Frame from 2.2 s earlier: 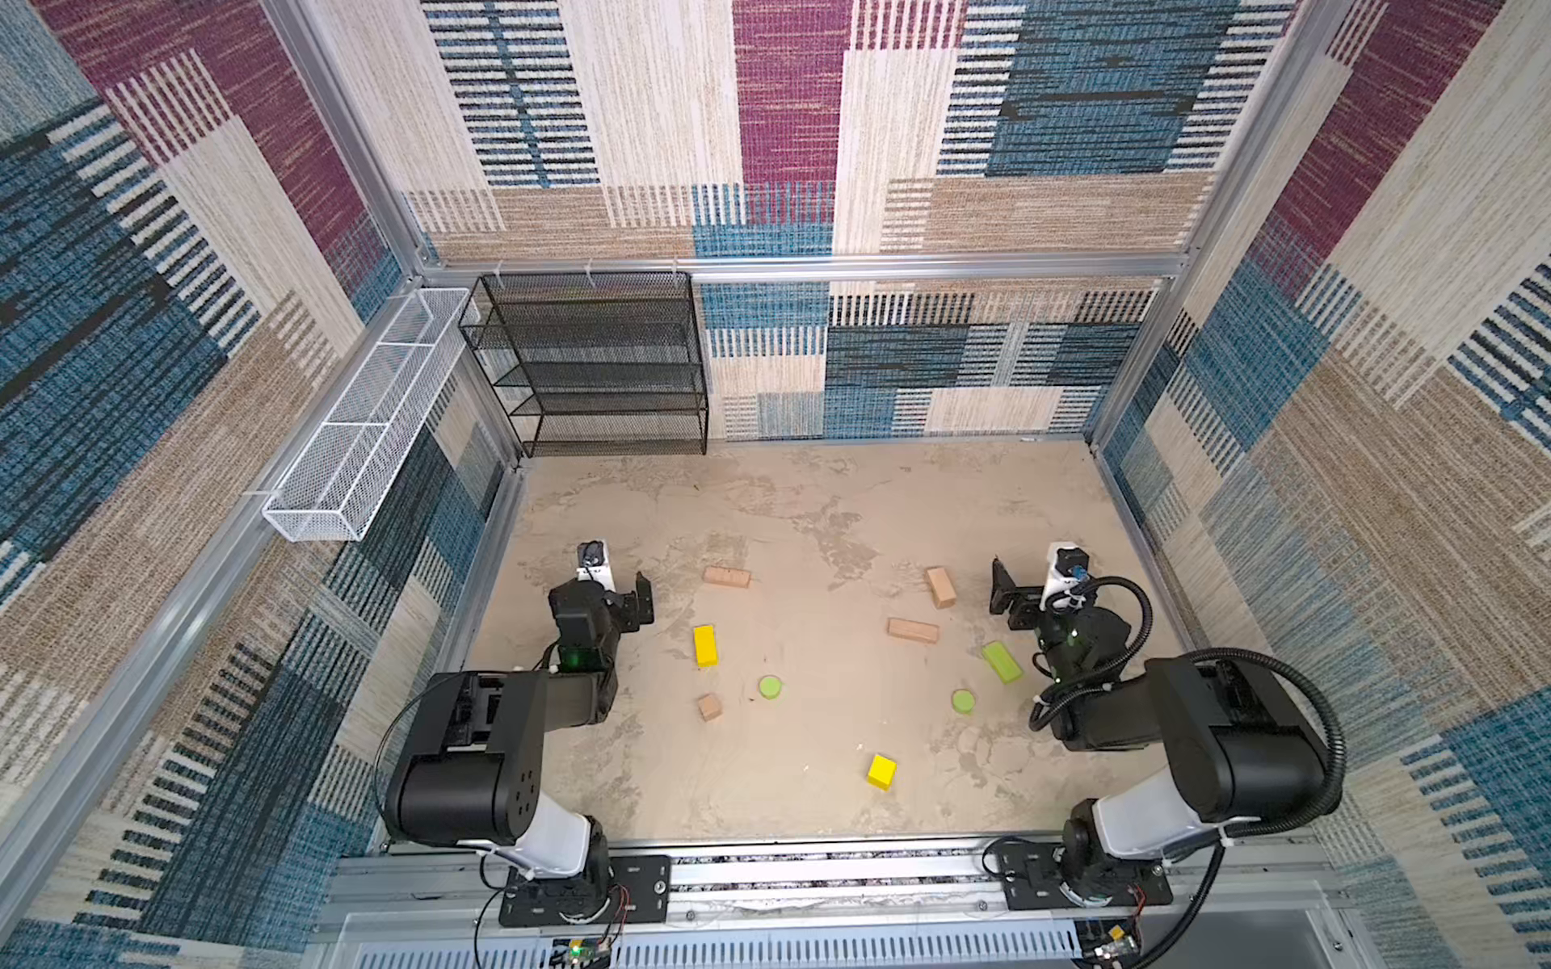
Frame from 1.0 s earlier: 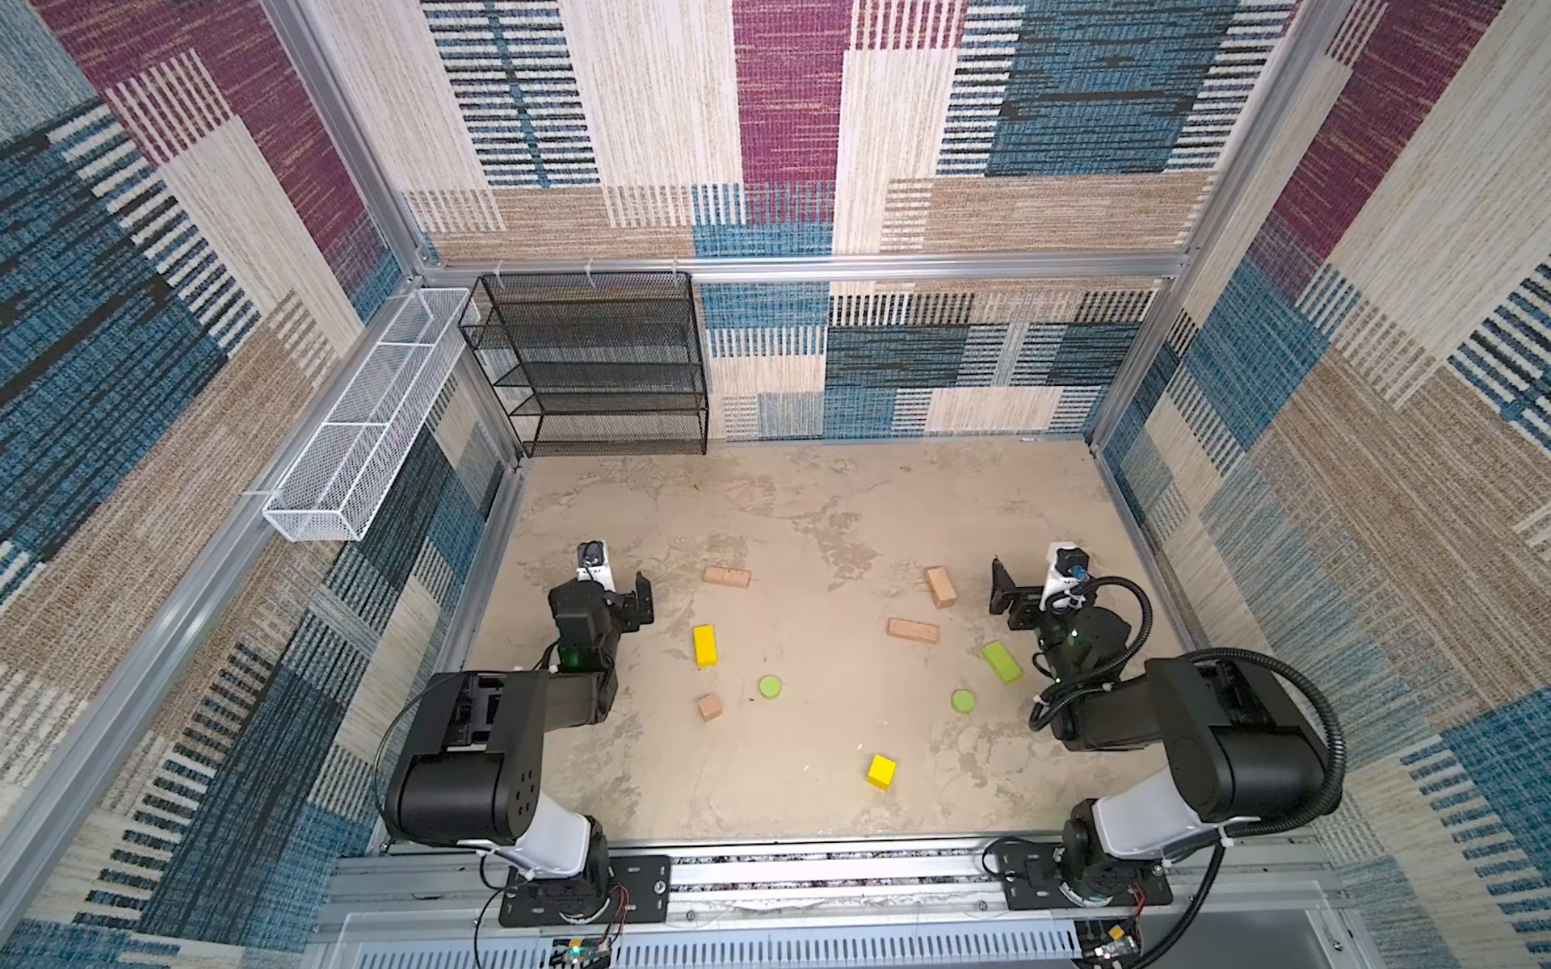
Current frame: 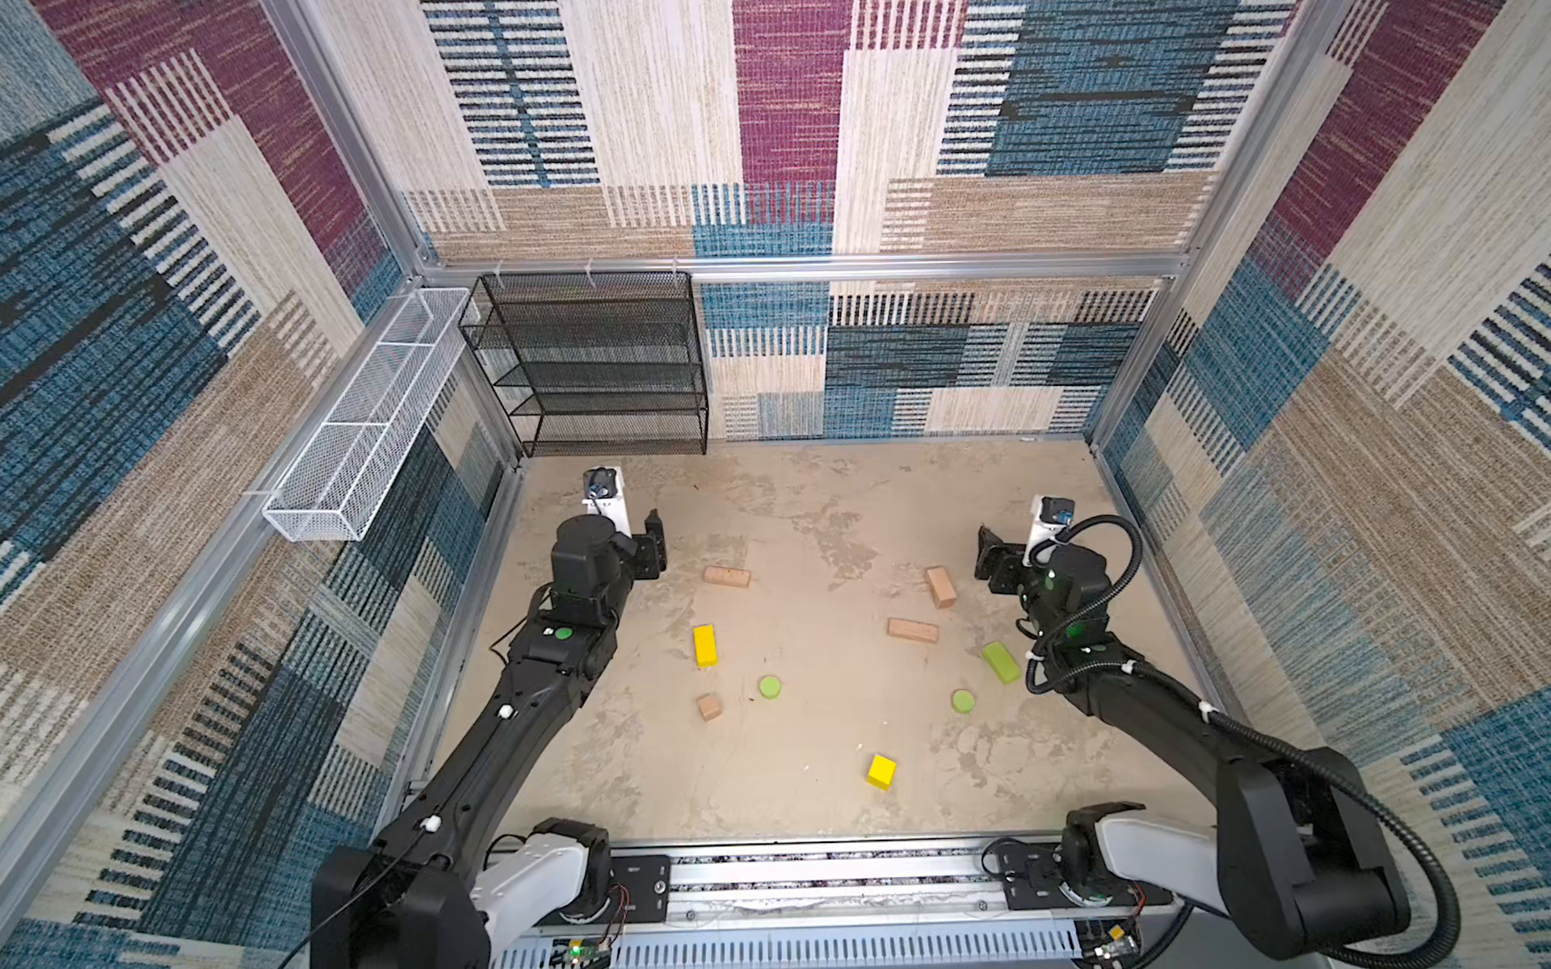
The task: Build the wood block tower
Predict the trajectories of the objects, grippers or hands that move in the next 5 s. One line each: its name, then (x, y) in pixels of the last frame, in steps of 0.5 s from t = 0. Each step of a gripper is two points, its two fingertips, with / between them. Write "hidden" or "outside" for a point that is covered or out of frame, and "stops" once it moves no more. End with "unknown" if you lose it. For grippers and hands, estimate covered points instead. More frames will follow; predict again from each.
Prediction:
robot's left gripper: (605, 516)/(655, 514) (695, 543)/(737, 546) (702, 551)/(746, 557) (694, 553)/(739, 559) stops
robot's right gripper: (983, 530)/(1036, 534) (917, 568)/(968, 572) (883, 615)/(938, 619) (883, 631)/(942, 636) (885, 629)/(944, 636) (886, 627)/(945, 636) (884, 624)/(928, 630) (849, 595)/(893, 598) (820, 579)/(862, 578) (809, 574)/(851, 572) (806, 575)/(850, 573)

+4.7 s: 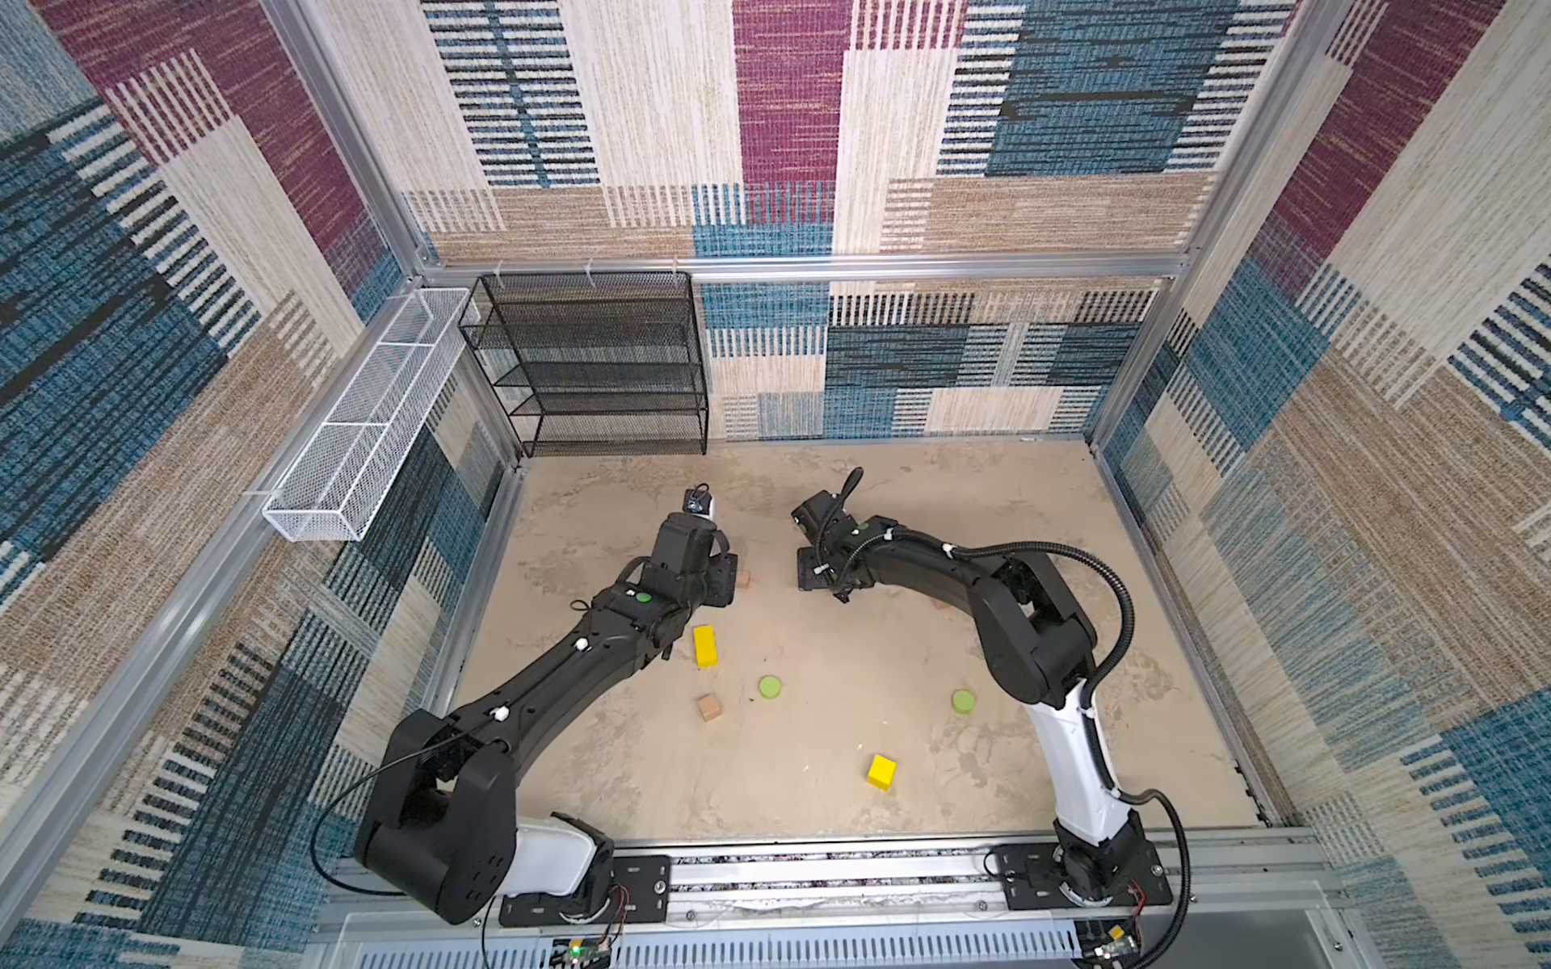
robot's left gripper: (686, 557)/(728, 563) (685, 557)/(727, 562) (683, 557)/(725, 562) (675, 560)/(723, 566) (701, 569)/(746, 586) (718, 564)/(762, 586) (700, 562)/(751, 583) (701, 571)/(752, 588) (701, 573)/(752, 587) (705, 576)/(752, 587) (713, 578)/(753, 586)
robot's right gripper: (807, 574)/(848, 572) (803, 575)/(851, 573) (799, 574)/(853, 572) (799, 552)/(856, 551) (818, 497)/(877, 497) (867, 499)/(920, 503) (886, 492)/(938, 497) stops

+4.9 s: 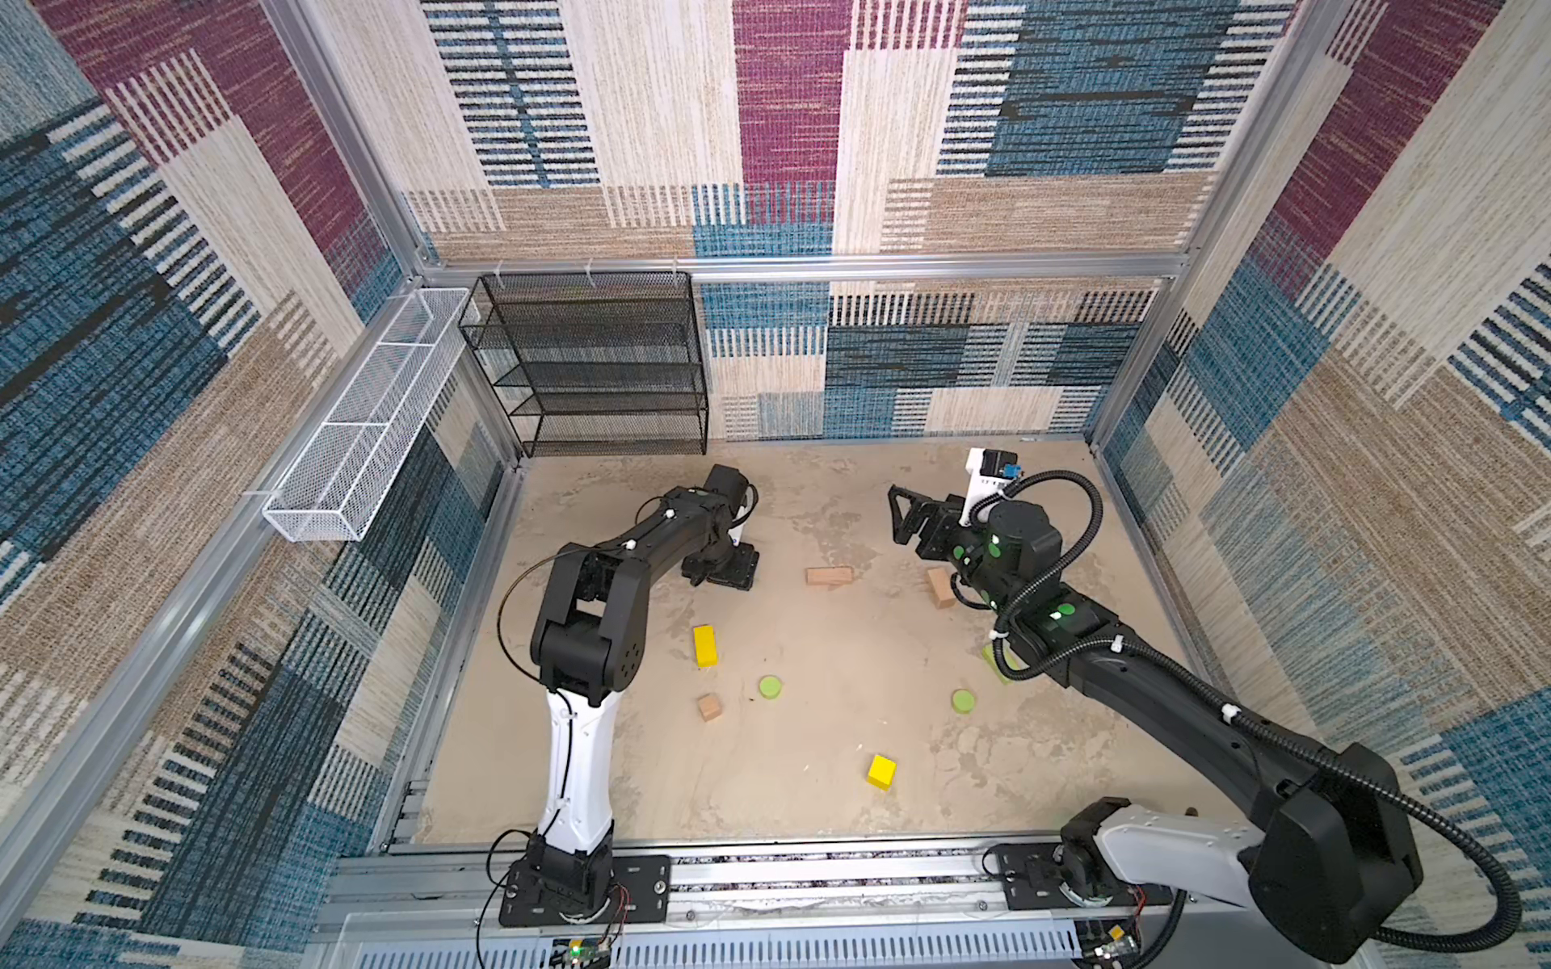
robot's left gripper: (712, 578)/(748, 585) (723, 601)/(765, 606) (775, 622)/(819, 624) (805, 615)/(849, 617) (812, 605)/(855, 605) (813, 599)/(855, 599) (807, 595)/(850, 593) (798, 591)/(853, 589) (799, 591)/(854, 590) (800, 596)/(856, 596) (798, 552)/(858, 551)
robot's right gripper: (893, 490)/(946, 499) (896, 492)/(950, 501) (906, 494)/(961, 503) (926, 497)/(981, 508) (937, 495)/(993, 509) (943, 495)/(999, 510) (943, 496)/(999, 511) (943, 495)/(999, 511) (943, 495)/(1000, 511) (944, 495)/(1000, 511) (925, 499)/(977, 510)

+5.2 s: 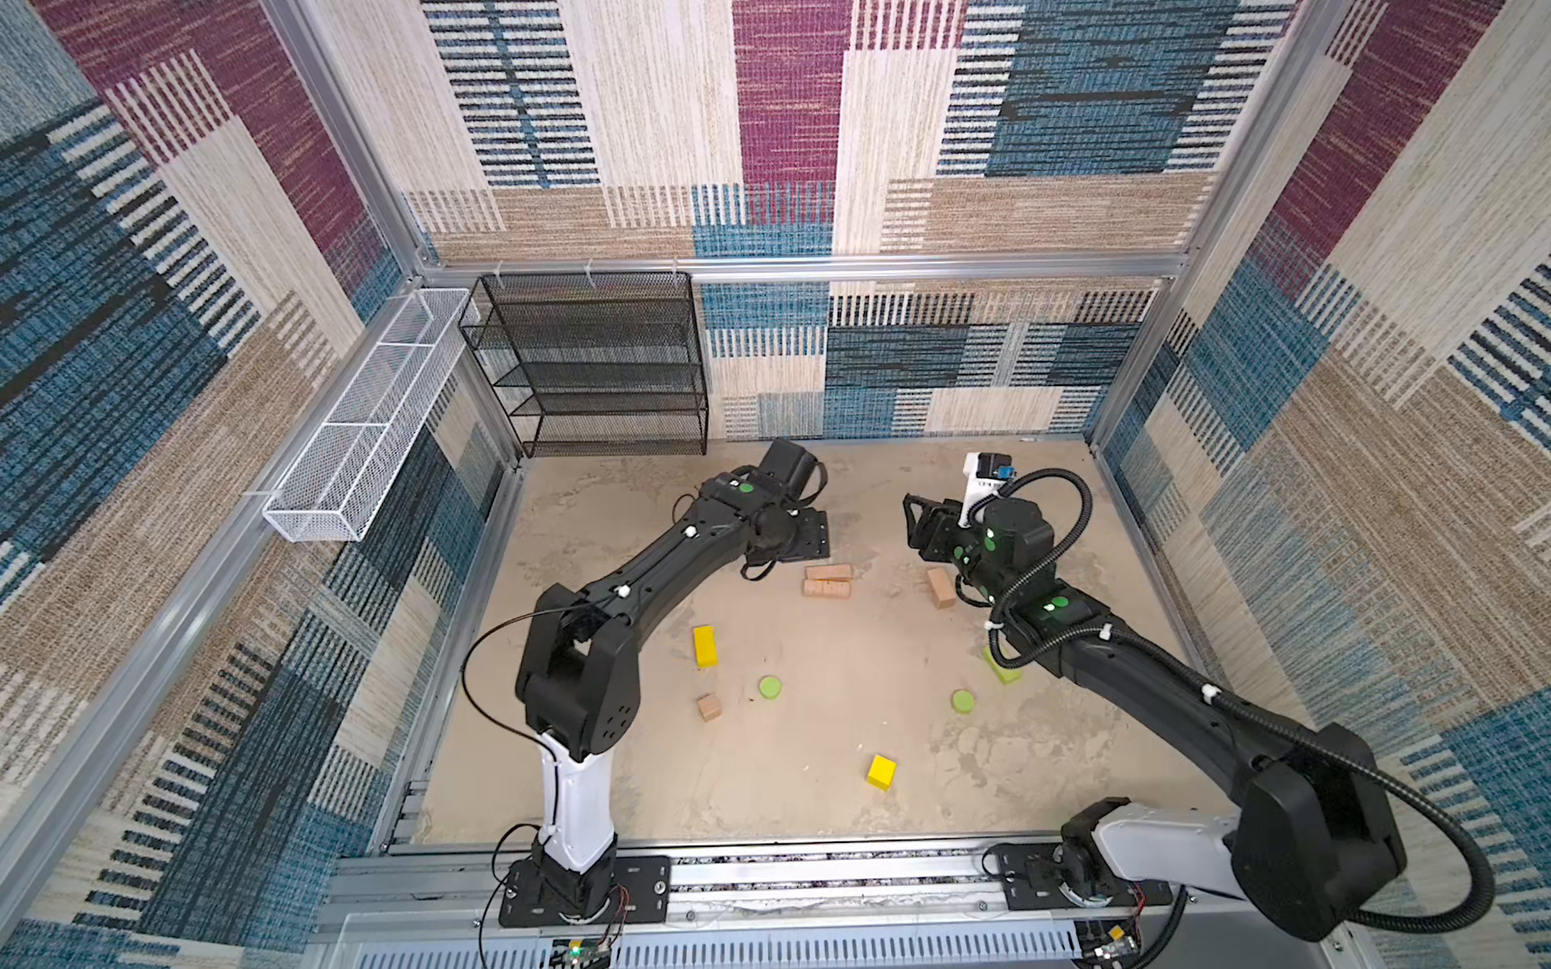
robot's left gripper: (777, 551)/(824, 545) (777, 561)/(785, 558) (781, 570)/(783, 570) (781, 578)/(782, 578) (779, 582)/(780, 581) (780, 583)/(781, 582) (784, 583)/(785, 583) (784, 584)/(785, 583) (784, 584)/(786, 583) (786, 584)/(787, 584) (797, 588)/(798, 588)
robot's right gripper: (907, 499)/(943, 504) (864, 514)/(866, 514) (853, 545)/(854, 545) (853, 558)/(854, 558) (856, 568)/(858, 568) (854, 572)/(855, 572) (850, 573)/(851, 573) (860, 565)/(861, 566) (853, 599)/(855, 599) stops

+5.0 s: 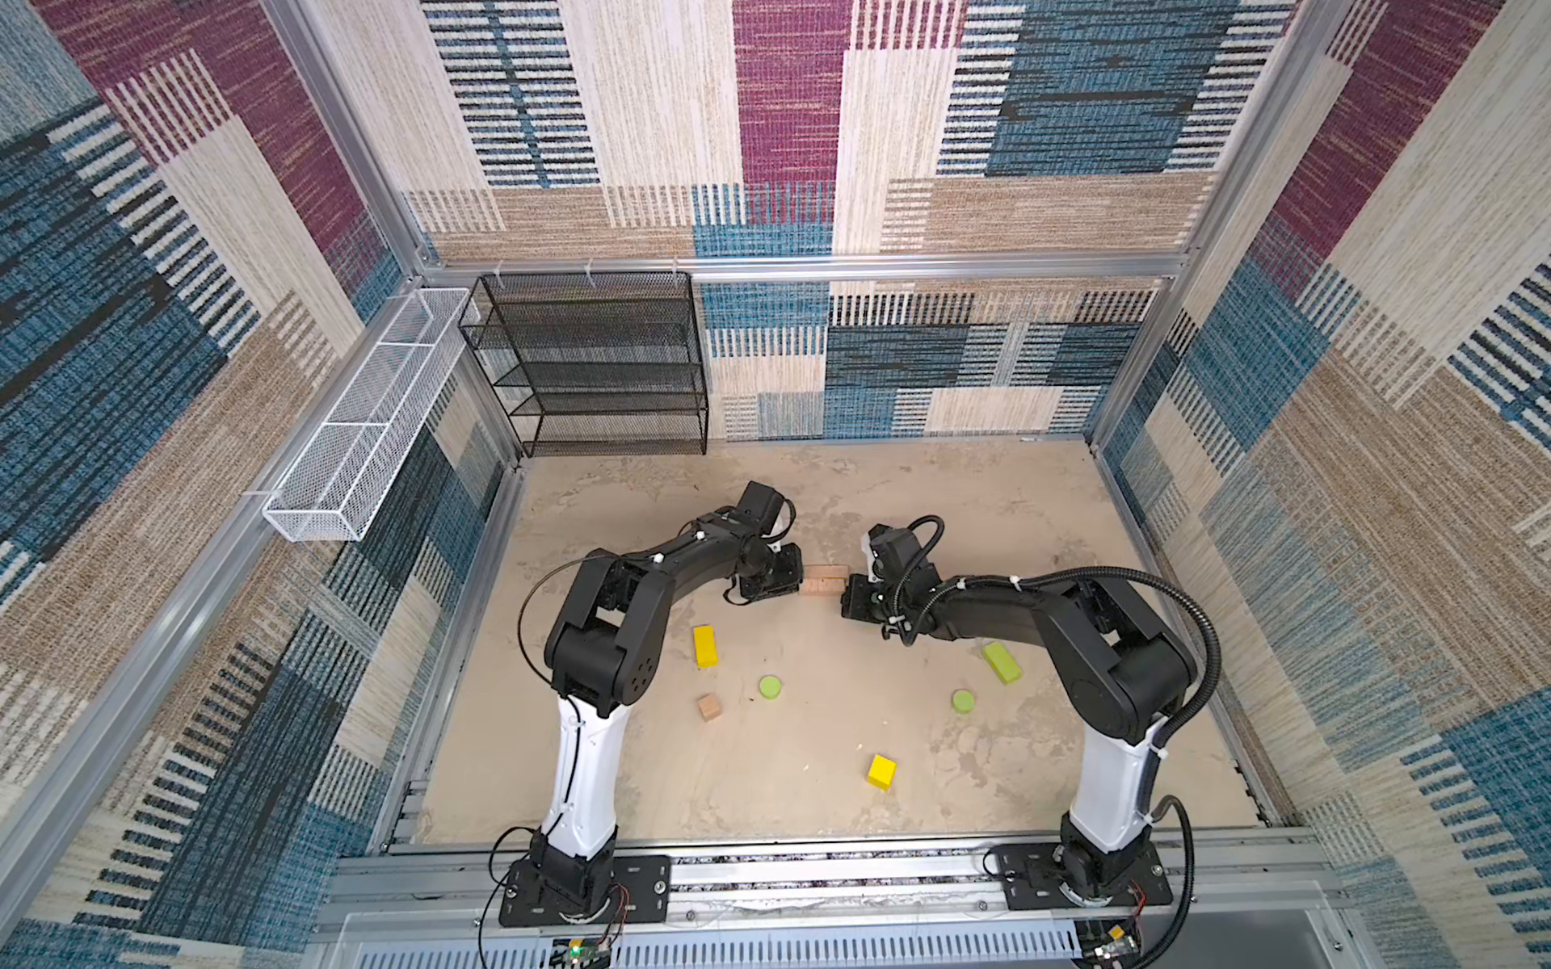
robot's left gripper: (797, 588)/(798, 588) (800, 589)/(801, 589) (802, 587)/(803, 587) (800, 587)/(802, 587) (790, 583)/(791, 583) (787, 584)/(788, 584) (778, 573)/(781, 572) (741, 572)/(795, 559) stops
robot's right gripper: (843, 600)/(844, 601) (845, 600)/(846, 600) (842, 602)/(844, 602) (845, 606)/(846, 606) (872, 597)/(874, 597) (911, 582)/(916, 584) (936, 582)/(994, 603) (922, 576)/(978, 589) (908, 581)/(962, 590) (898, 593)/(945, 601) (878, 593)/(920, 601)

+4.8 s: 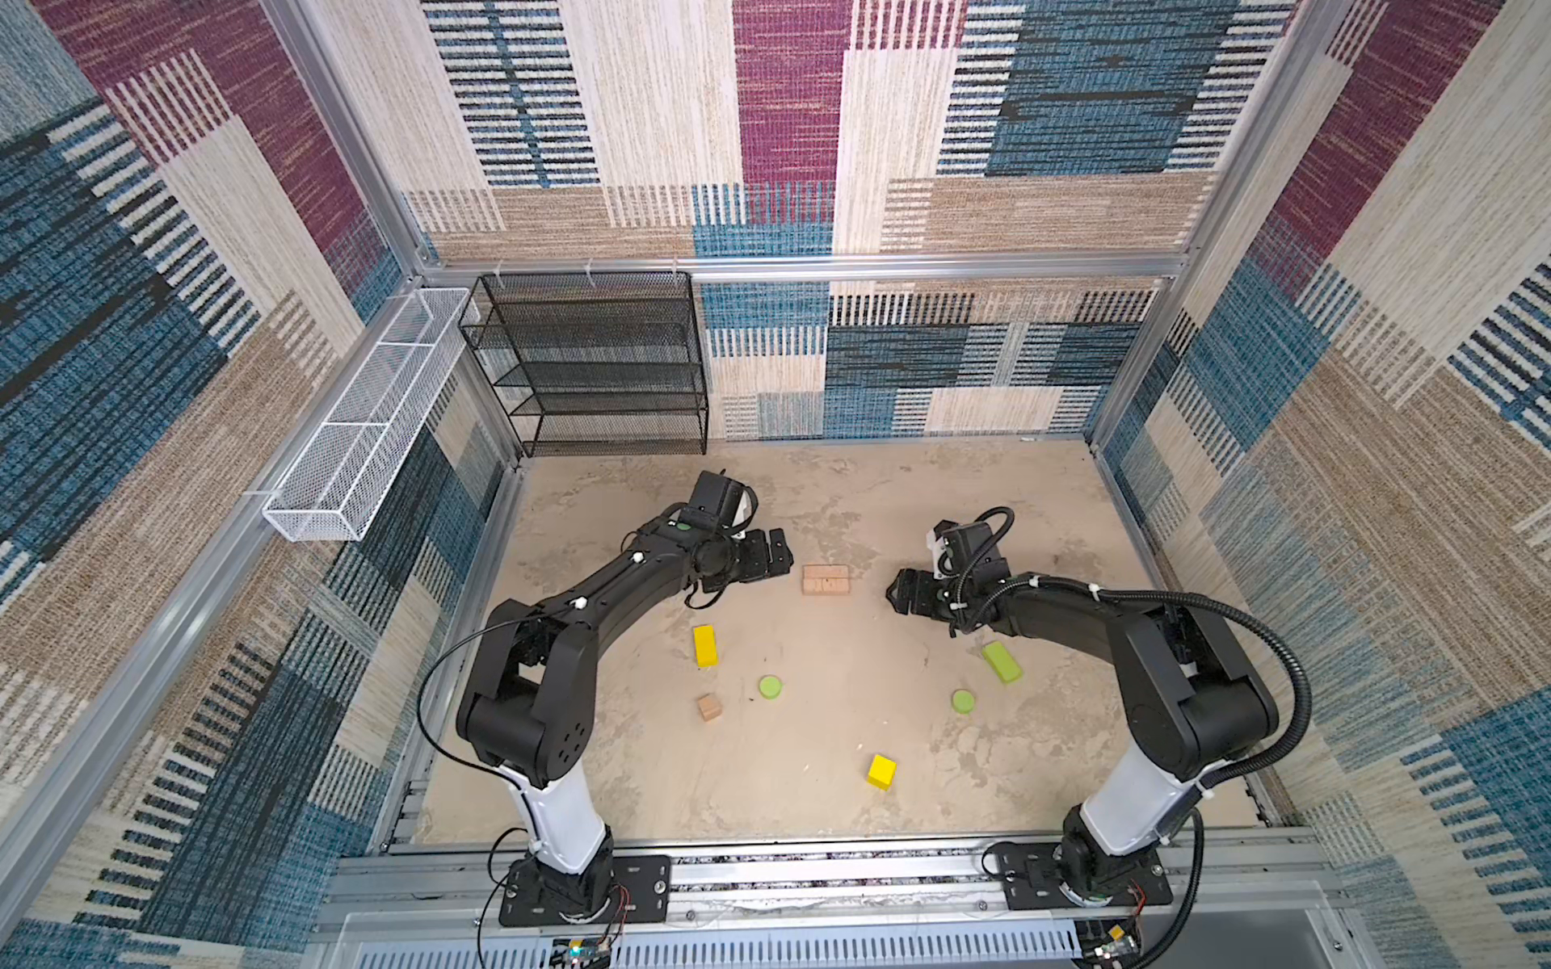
robot's left gripper: (739, 573)/(791, 560) (741, 573)/(793, 560) (741, 572)/(790, 559) (740, 572)/(789, 559) (732, 575)/(779, 560) (725, 578)/(770, 562) (724, 581)/(768, 563) (724, 580)/(767, 563) (723, 581)/(766, 563) (701, 577)/(743, 557) (674, 584)/(714, 561)
robot's right gripper: (887, 594)/(929, 603) (864, 587)/(904, 595) (859, 584)/(899, 591) (887, 557)/(945, 563) (890, 559)/(946, 560) (887, 564)/(940, 563) (893, 572)/(938, 569) (894, 576)/(935, 573) (895, 571)/(929, 568) (855, 558)/(890, 556) (817, 560)/(853, 560)

